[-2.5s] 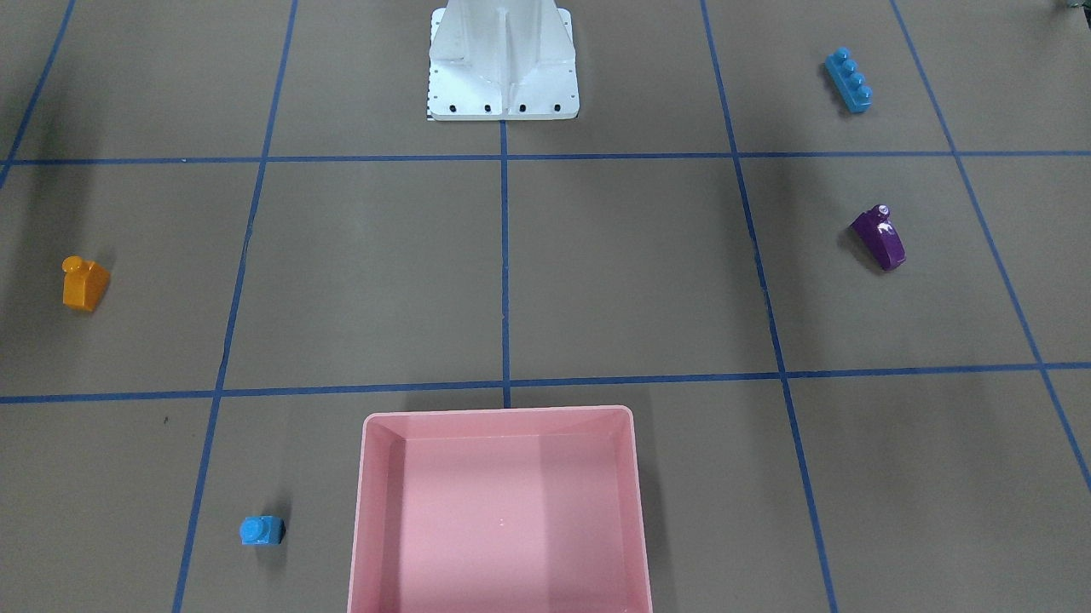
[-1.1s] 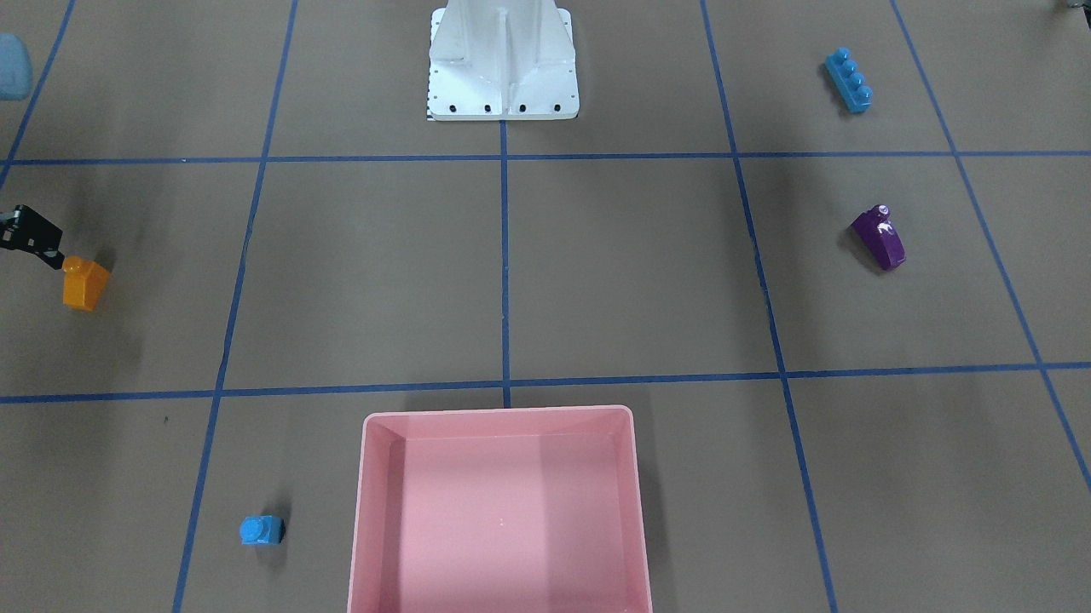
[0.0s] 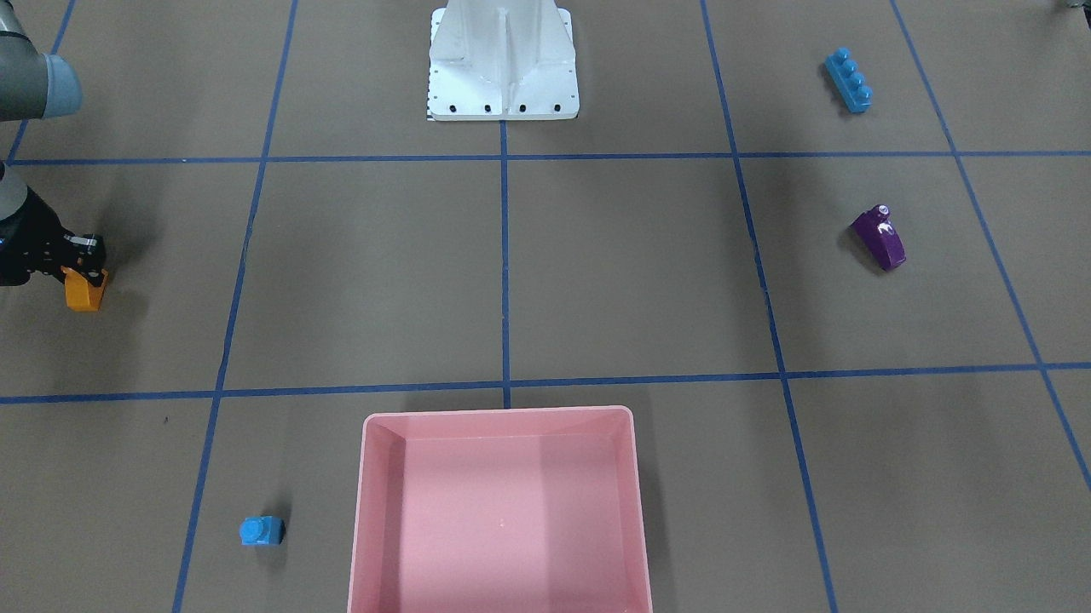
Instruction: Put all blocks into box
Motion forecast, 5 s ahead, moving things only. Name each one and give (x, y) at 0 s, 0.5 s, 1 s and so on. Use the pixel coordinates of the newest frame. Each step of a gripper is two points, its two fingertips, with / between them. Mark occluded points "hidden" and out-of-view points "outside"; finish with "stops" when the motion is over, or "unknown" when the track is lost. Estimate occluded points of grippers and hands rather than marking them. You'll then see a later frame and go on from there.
orange block: (85, 286) (109, 309) (214, 384) (330, 465) (430, 533) (442, 525) stops
purple block: (880, 238) (880, 238) (880, 238) (880, 238) (880, 238) (880, 238) (880, 238) (880, 238) (879, 239) (877, 241) (861, 255)
robot's left gripper: outside outside outside outside outside/(1089, 212) outside (1086, 274)/(1024, 254) (970, 254)/(919, 249) (914, 239)/(867, 243) (895, 238)/(855, 242) (867, 240)/(849, 240)
robot's right gripper: (97, 282)/(68, 282) (118, 301)/(94, 302) (199, 399)/(175, 402) (338, 497)/(309, 495) (451, 521)/(420, 518) (476, 512)/(413, 504) (464, 527)/(380, 516) (377, 520)/(286, 507) (285, 516)/(187, 506) (246, 510)/(149, 501) (230, 509)/(134, 501)

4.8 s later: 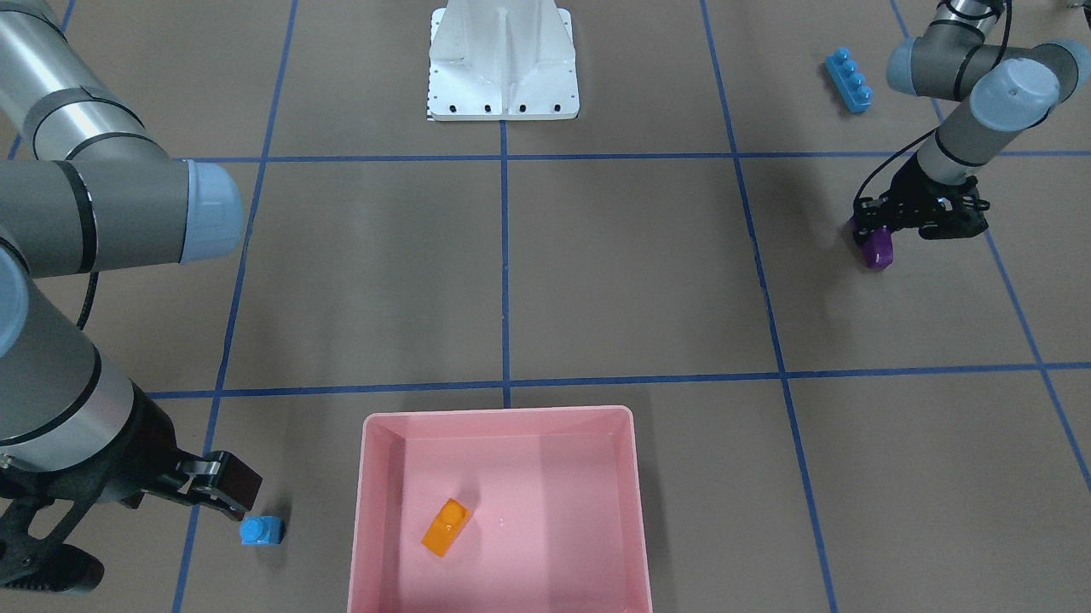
purple block: (876, 242) (834, 278) (788, 317) (707, 393) (626, 468) (571, 518) stops
small blue block: (261, 531) (261, 531) (261, 531) (261, 531) (261, 531) (261, 531) (261, 531) (254, 539) (237, 559) (240, 573) (329, 562)
robot's left gripper: (873, 240)/(855, 241) (851, 250)/(832, 249) (786, 319)/(763, 316) (667, 446)/(638, 448) (602, 498)/(573, 503) (600, 479)/(525, 489) (595, 472)/(517, 482) (592, 471)/(514, 480) (593, 470)/(515, 480) (592, 470)/(514, 479) (640, 470)/(561, 467)
robot's right gripper: (237, 510)/(141, 500) (209, 508)/(113, 503) (171, 504)/(81, 503) (166, 511)/(82, 513) (212, 518)/(132, 521) (245, 518)/(169, 520) (275, 524)/(201, 526) (280, 527)/(221, 529) (264, 536)/(237, 535) (245, 582)/(215, 576) (362, 570)/(330, 562)

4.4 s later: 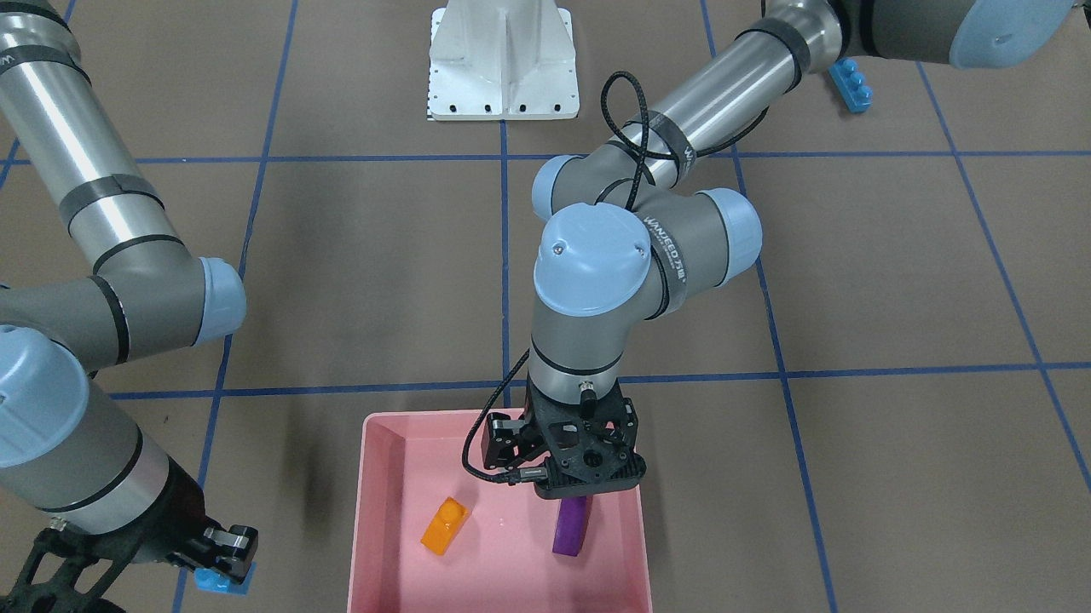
small blue block: (223, 576) (312, 564) (380, 560) (402, 567) stops
robot's left gripper: (592, 470)/(513, 479) (622, 471)/(543, 470) (687, 461)/(610, 454) (739, 421)/(668, 415) (850, 275)/(782, 274) (926, 158)/(865, 166) (931, 94)/(878, 100) (884, 83)/(835, 90) (865, 80)/(821, 85) (855, 86)/(837, 87) (859, 73)/(843, 74)
robot's right gripper: (240, 574)/(211, 569) (342, 577)/(310, 568) (384, 559)/(343, 547) (362, 562)/(276, 542) (302, 539)/(212, 524) (245, 506)/(158, 495) (190, 457)/(102, 450) (144, 385)/(50, 381) (138, 371)/(44, 368) stops

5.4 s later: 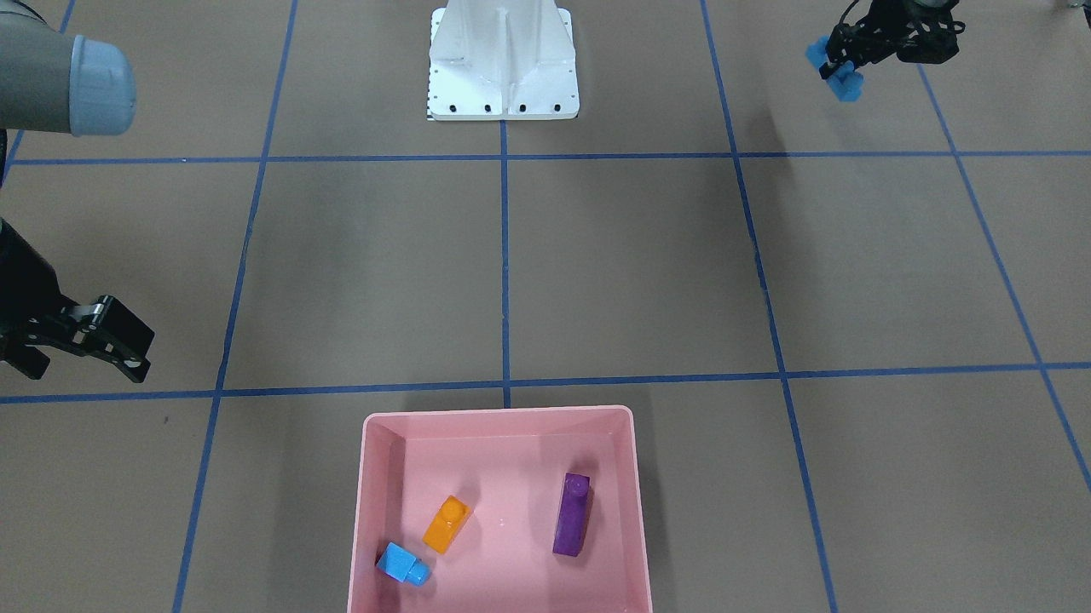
long blue block: (835, 68) (756, 144) (676, 220) (617, 309) (563, 402) (509, 495) (489, 516) stops
robot's left gripper: (833, 79)/(817, 79) (768, 140)/(754, 137) (682, 223)/(665, 221) (585, 377)/(561, 384) (536, 462)/(510, 475) (544, 458)/(485, 485) (565, 420)/(487, 441) (678, 365)/(599, 366) (860, 373)/(780, 353) (935, 379)/(853, 353) (939, 374)/(858, 349)
robot's right gripper: (137, 375)/(42, 373) (130, 384)/(36, 384) (121, 393)/(28, 393) (116, 395)/(24, 394) (115, 394)/(24, 393) (111, 391)/(20, 390) (80, 329)/outside (17, 223)/outside outside outside outside

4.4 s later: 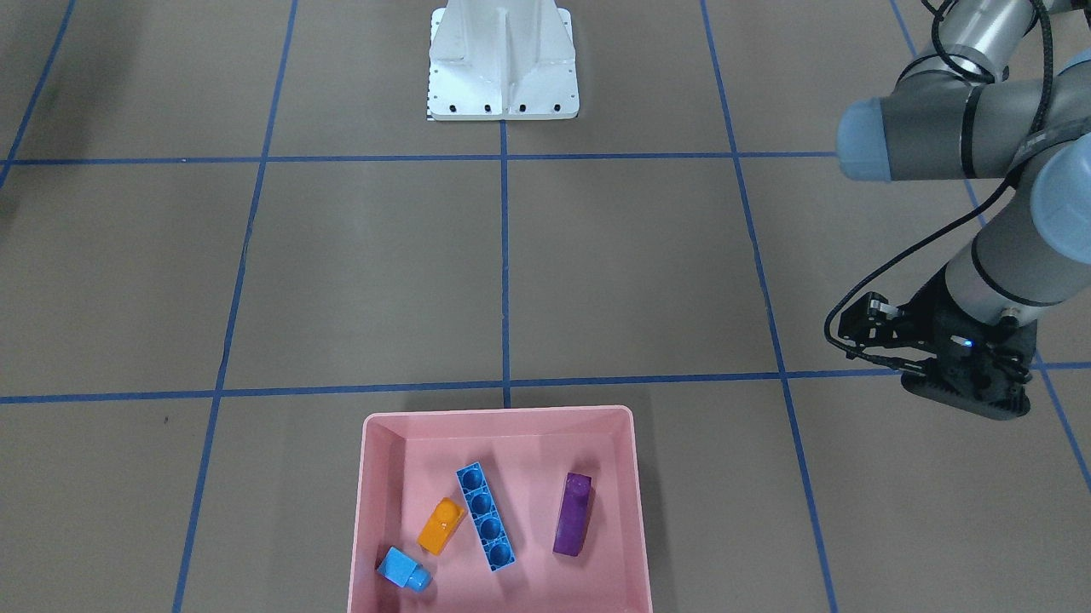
green block: hidden hidden hidden hidden hidden hidden hidden hidden hidden (17, 397) (201, 448)
robot's left gripper: (932, 379)/(851, 353) (938, 375)/(857, 350) (938, 372)/(857, 346) (937, 370)/(856, 345) (935, 368)/(854, 342) (934, 366)/(852, 340) (942, 363)/(862, 338) (978, 356)/(897, 336) (1050, 345)/(968, 333) outside/(1054, 309) outside
robot's right gripper: outside outside outside outside outside outside outside outside outside outside (223, 460)/(191, 455)

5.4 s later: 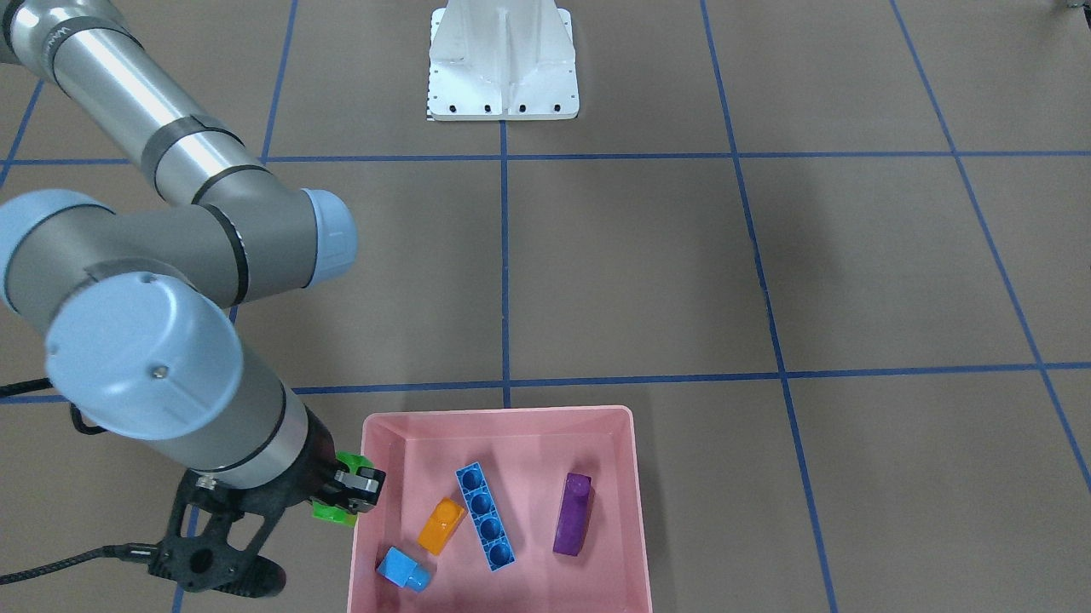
green block: (341, 487) (376, 482) (412, 477) (438, 473) stops
robot's right gripper: (346, 500)/(315, 494) (409, 515)/(377, 508) (422, 522)/(346, 508) (288, 528)/(198, 520) (86, 516)/outside outside outside outside stops

